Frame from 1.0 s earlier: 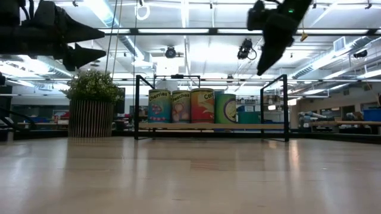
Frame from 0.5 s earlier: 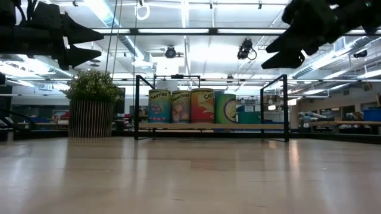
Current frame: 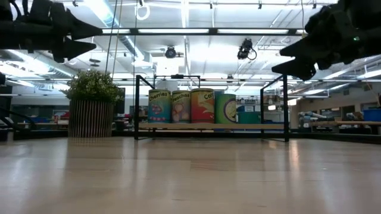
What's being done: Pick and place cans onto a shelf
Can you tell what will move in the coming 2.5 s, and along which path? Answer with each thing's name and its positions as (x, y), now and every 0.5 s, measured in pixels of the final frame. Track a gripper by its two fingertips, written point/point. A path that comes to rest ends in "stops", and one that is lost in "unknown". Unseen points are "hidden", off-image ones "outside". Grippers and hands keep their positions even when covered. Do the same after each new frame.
robot's right gripper: (277, 54)/(270, 70) (278, 53)/(279, 67) stops

